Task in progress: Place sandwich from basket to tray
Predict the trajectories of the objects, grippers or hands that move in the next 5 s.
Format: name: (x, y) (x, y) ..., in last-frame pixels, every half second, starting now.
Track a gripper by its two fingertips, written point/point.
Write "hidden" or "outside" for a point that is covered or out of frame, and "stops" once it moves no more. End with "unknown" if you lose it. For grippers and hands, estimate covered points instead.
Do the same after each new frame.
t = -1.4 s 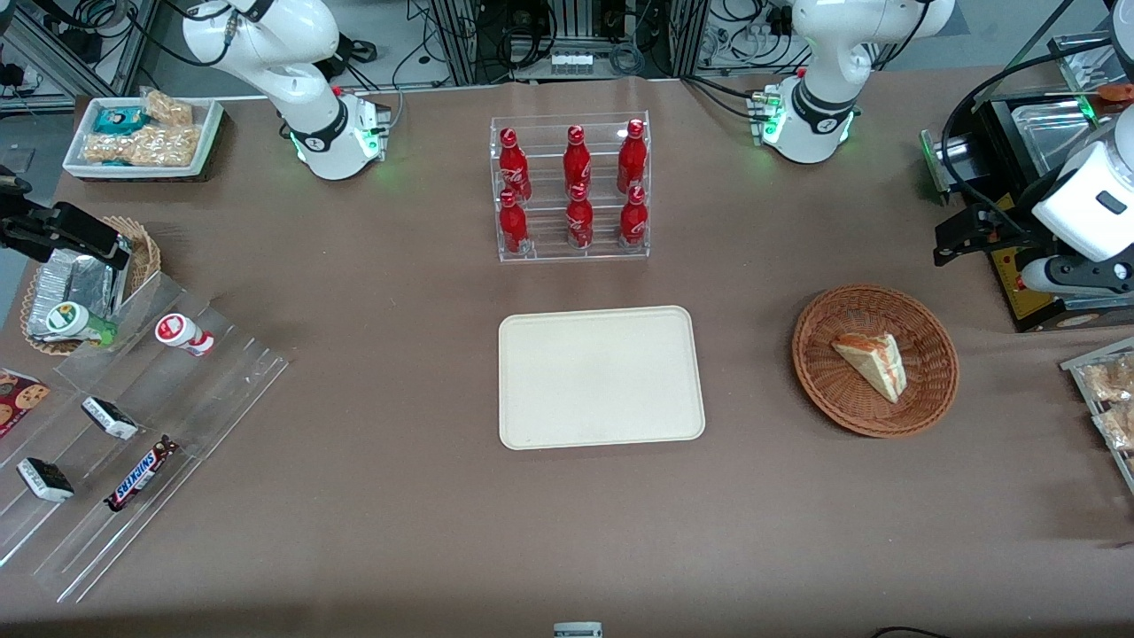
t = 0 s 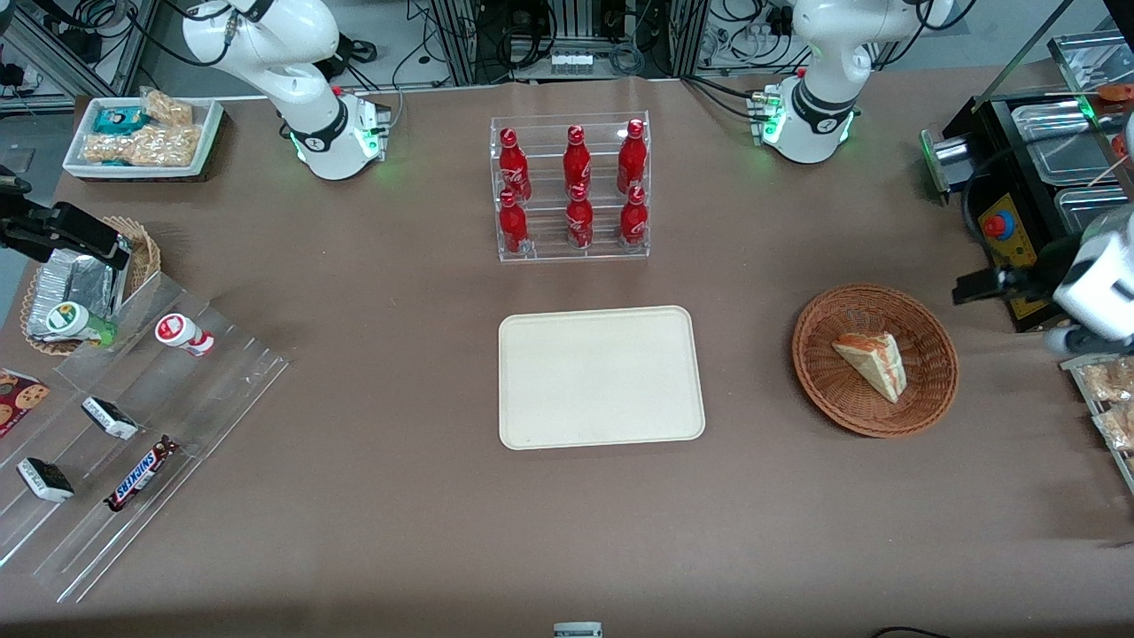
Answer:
triangular sandwich: (874, 363) (874, 363) (874, 363) (874, 363) (867, 367) (802, 374) (686, 381) (611, 385) (601, 386) stops
gripper: (956, 298)/(1022, 296) (902, 333)/(957, 326) (884, 359)/(917, 327) (872, 359)/(893, 325) (881, 362)/(886, 352) (809, 360)/(815, 356) (674, 362)/(680, 360) (607, 362)/(613, 361) (592, 367)/(611, 363) (595, 358)/(646, 345) (707, 382)/(761, 364)

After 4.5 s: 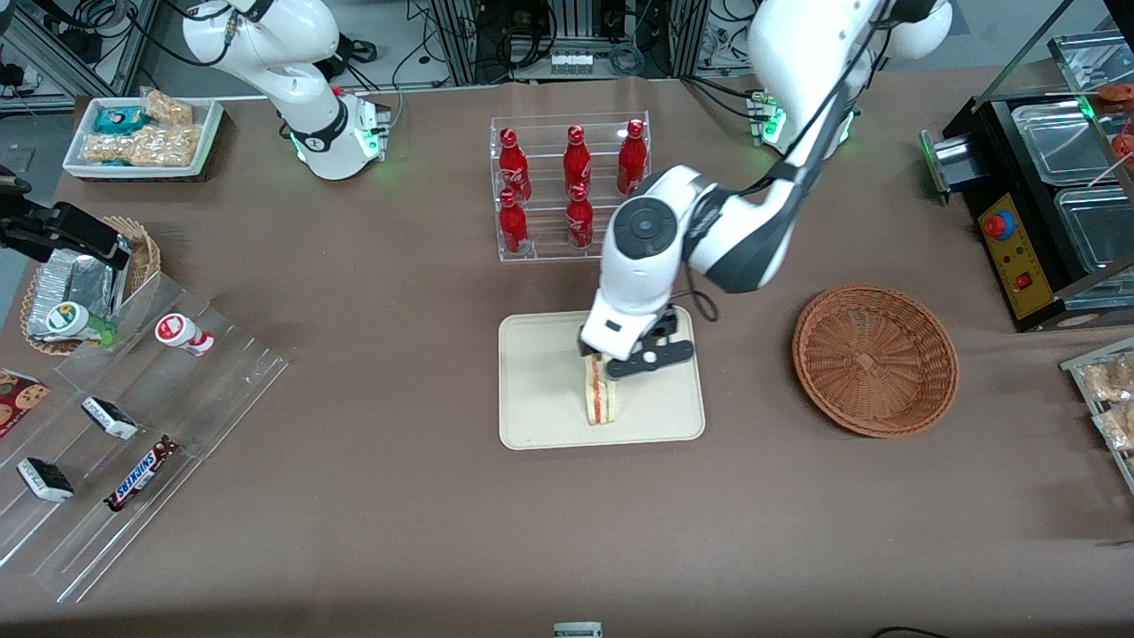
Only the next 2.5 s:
gripper: (599, 357)/(650, 344) (712, 383)/(766, 364) (844, 364)/(903, 349) (940, 314)/(1005, 308) (981, 284)/(1055, 284) (962, 279)/(1033, 281)

